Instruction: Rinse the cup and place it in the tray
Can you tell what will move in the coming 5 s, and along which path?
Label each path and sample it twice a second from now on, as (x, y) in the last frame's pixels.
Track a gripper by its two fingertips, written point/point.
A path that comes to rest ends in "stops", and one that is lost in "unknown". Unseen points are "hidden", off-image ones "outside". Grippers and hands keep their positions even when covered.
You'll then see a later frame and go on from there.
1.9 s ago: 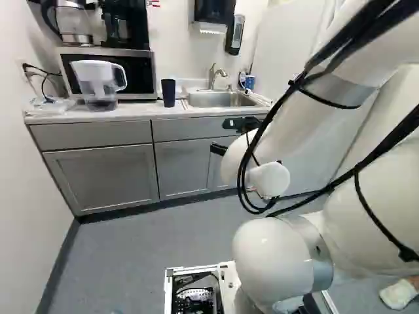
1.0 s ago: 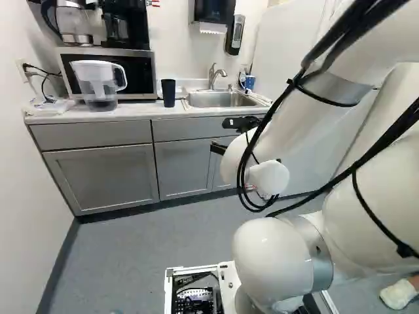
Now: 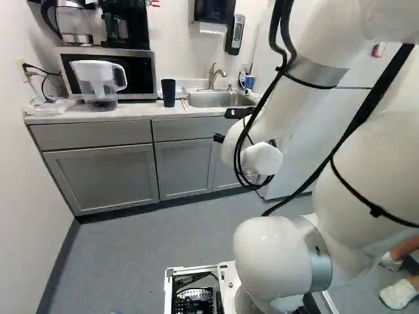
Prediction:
black two-finger gripper: (217, 133)/(247, 132) (217, 125)/(247, 124) (217, 117)/(247, 116) (217, 111)/(247, 109) (216, 105)/(246, 104) (214, 99)/(244, 99) (212, 93)/(243, 93) (211, 87)/(241, 87) (209, 81)/(239, 81) (208, 75)/(238, 75) (207, 70)/(237, 70)

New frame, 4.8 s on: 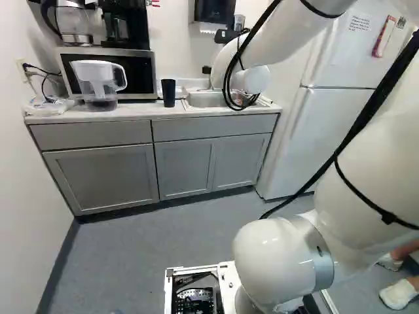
black two-finger gripper: (207, 72)/(237, 72) (206, 67)/(236, 67) (205, 61)/(235, 61) stops

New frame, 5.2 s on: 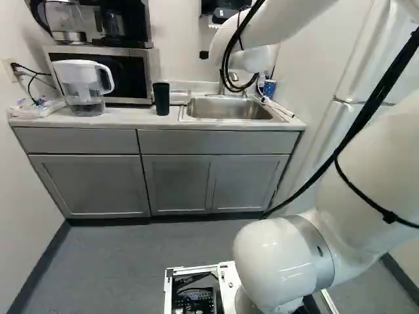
metal faucet handle: (223, 70) (230, 71) (236, 71) stops

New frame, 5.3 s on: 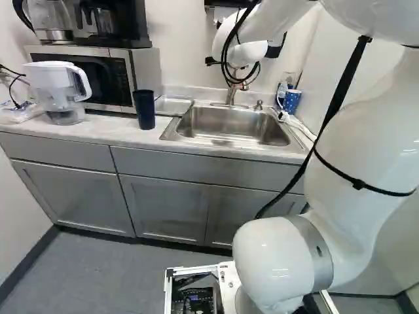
black two-finger gripper: (209, 65)/(236, 66) (211, 67)/(237, 68) (212, 68)/(238, 69) (212, 70)/(237, 71) (210, 71)/(235, 72) (209, 69)/(233, 70) (209, 64)/(234, 66) (212, 64)/(237, 65) (216, 65)/(242, 66) (221, 68)/(249, 69) (225, 77)/(255, 78)

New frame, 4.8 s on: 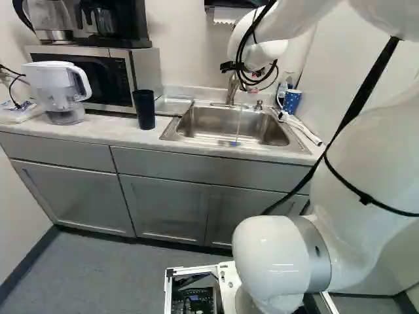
black two-finger gripper: (224, 72)/(253, 73) (227, 84)/(259, 85) (227, 96)/(259, 97) (227, 107)/(257, 107) (226, 107)/(256, 107) (219, 107)/(250, 108) (208, 107)/(239, 108) (197, 107)/(228, 107) (185, 108)/(217, 107) (174, 109)/(205, 106) (161, 110)/(194, 106)

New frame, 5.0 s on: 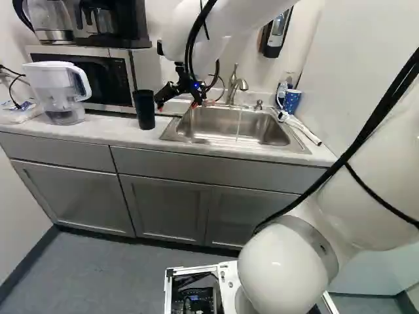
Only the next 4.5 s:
black two-finger gripper: (161, 110)/(194, 106) (147, 111)/(180, 105) (136, 113)/(170, 106) (132, 116)/(165, 109) (130, 116)/(162, 109) stops

